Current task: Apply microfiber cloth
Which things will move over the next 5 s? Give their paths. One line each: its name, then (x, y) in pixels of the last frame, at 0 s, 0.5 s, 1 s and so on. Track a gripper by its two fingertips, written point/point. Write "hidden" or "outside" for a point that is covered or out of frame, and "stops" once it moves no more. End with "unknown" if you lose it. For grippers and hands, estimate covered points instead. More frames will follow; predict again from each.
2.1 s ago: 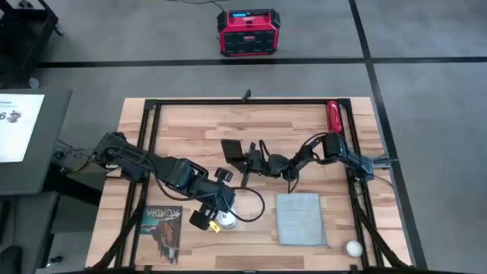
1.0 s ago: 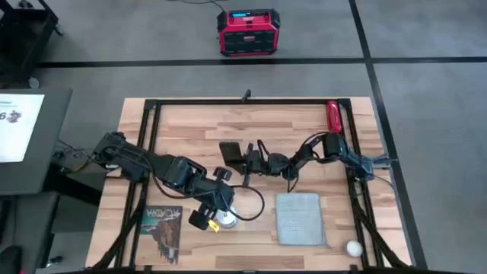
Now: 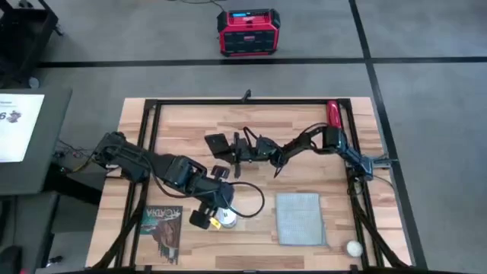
black smartphone: (217, 145) (217, 145) (217, 146) (217, 146) (217, 146) (217, 147) (217, 147) (231, 135) (269, 127) (279, 125) (283, 126)
left gripper: (224, 212)/(227, 207) (224, 213)/(228, 209) (225, 213)/(228, 209) (226, 214)/(229, 209) (226, 214)/(229, 209) (226, 214)/(229, 209) (226, 213)/(229, 209) (226, 199)/(229, 195) (243, 180)/(246, 176) (257, 182)/(260, 178) (271, 188)/(274, 184)
right gripper: (217, 152)/(218, 156) (217, 152)/(218, 156) (217, 153)/(218, 157) (217, 153)/(218, 157) (217, 153)/(218, 157) (217, 154)/(218, 157) (217, 154)/(218, 158) (230, 142)/(231, 146) (268, 133)/(267, 137) (278, 131)/(276, 135) (281, 132)/(280, 136)

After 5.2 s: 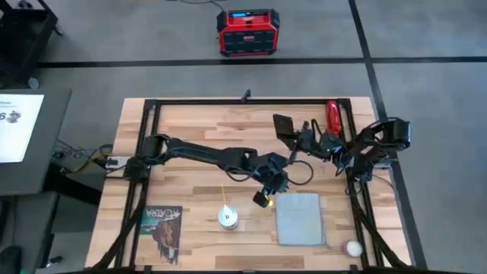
light blue microfiber cloth: (300, 219) (300, 219) (300, 219) (300, 219) (300, 219) (300, 219) (300, 220) (299, 213) (293, 197) (280, 182) (270, 176)
left gripper: (276, 191)/(279, 187) (277, 197)/(280, 193) (279, 202)/(284, 194) (282, 204)/(289, 191) (282, 204)/(290, 188) (279, 211)/(288, 196) (281, 210)/(287, 200) (283, 201)/(286, 198) (281, 187)/(284, 183) (276, 175)/(277, 171) (271, 170)/(272, 166)

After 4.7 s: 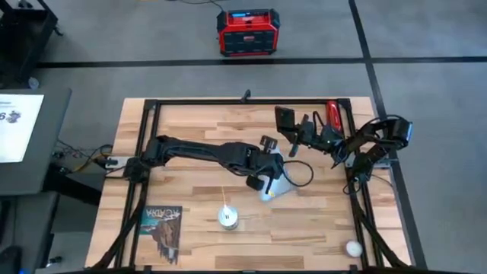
black smartphone: (285, 119) (285, 119) (285, 120) (285, 121) (285, 122) (285, 123) (282, 125) (275, 130) stops
light blue microfiber cloth: (275, 177) (267, 176) (260, 175) (258, 174) (264, 172) (270, 164) (272, 155) (270, 148) (273, 147) (275, 148) (278, 142)
left gripper: (273, 170)/(275, 166) (269, 170)/(270, 166) (264, 172)/(266, 168) (261, 175)/(263, 170) (265, 171)/(267, 167) (268, 163)/(269, 159) (268, 155)/(269, 151) (269, 146)/(269, 142) (271, 142)/(271, 138) (273, 142)/(273, 138) (273, 135)/(273, 131)
right gripper: (284, 126)/(282, 130) (284, 126)/(282, 130) (284, 127)/(282, 130) (283, 128)/(282, 131) (283, 129)/(282, 133) (283, 129)/(282, 133) (281, 131)/(279, 135) (275, 137)/(274, 141) stops

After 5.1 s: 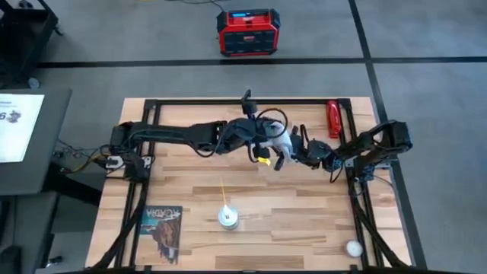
black smartphone: (272, 129) (272, 130) (273, 130) (272, 134) (273, 130) (271, 132) (273, 132) (273, 142) (276, 139) (280, 134) (280, 135)
light blue microfiber cloth: (279, 141) (280, 148) (278, 146) (279, 153) (279, 147) (279, 151) (281, 145) (286, 131) (268, 133) (240, 150) (233, 174)
left gripper: (272, 133)/(272, 129) (272, 141)/(272, 138) (270, 139)/(270, 135) (269, 144)/(269, 140) (271, 138)/(271, 134) (271, 142)/(271, 138) (274, 136)/(274, 132) (274, 122)/(274, 118) (255, 130)/(254, 126) (231, 154)/(231, 150) (227, 177)/(227, 174)

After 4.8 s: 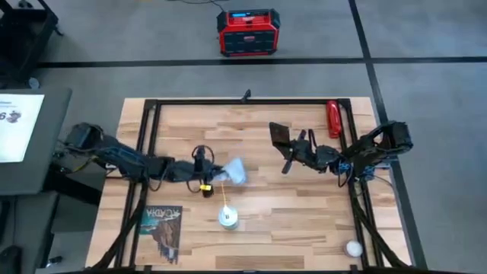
black smartphone: (280, 135) (279, 136) (279, 137) (276, 141) (263, 156) (247, 168) (244, 169) (240, 176) stops
light blue microfiber cloth: (231, 171) (237, 178) (241, 187) (241, 197) (239, 202) stops
left gripper: (225, 173)/(225, 169) (229, 184)/(229, 180) (234, 190)/(233, 185) (231, 185)/(233, 178) (222, 171)/(226, 166) (219, 166)/(224, 163) (219, 163)/(223, 161) (231, 170)/(234, 169) (236, 167)/(240, 165) (235, 169)/(239, 168) (234, 171)/(238, 170)
right gripper: (278, 142)/(275, 145) (278, 142)/(275, 145) (277, 143)/(275, 146) (275, 145)/(273, 147) (266, 150)/(265, 153) (254, 156)/(256, 160) (250, 159)/(253, 162) stops

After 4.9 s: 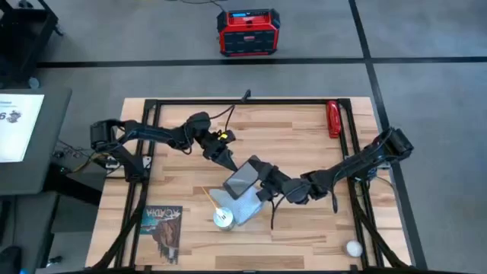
black smartphone: (242, 178) (241, 178) (240, 178) (240, 178) (240, 178) (242, 178) (243, 173) (242, 156) (235, 138) (222, 127) (205, 129)
left gripper: (234, 171)/(238, 170) (235, 172)/(239, 170) (235, 172)/(239, 171) (237, 174)/(240, 172) (237, 176)/(241, 173) (238, 176)/(241, 173) (238, 172)/(242, 169) (235, 158)/(239, 155) (229, 141)/(231, 137) (218, 131)/(218, 127) (201, 134)/(201, 130)
right gripper: (249, 160)/(250, 164) (248, 159)/(249, 163) (247, 159)/(248, 163) (247, 159)/(248, 163) (246, 159)/(247, 163) (247, 156)/(248, 162) (253, 144)/(255, 155) (277, 135)/(277, 141) (304, 132)/(303, 135) (303, 144)/(302, 146) (284, 162)/(284, 164)

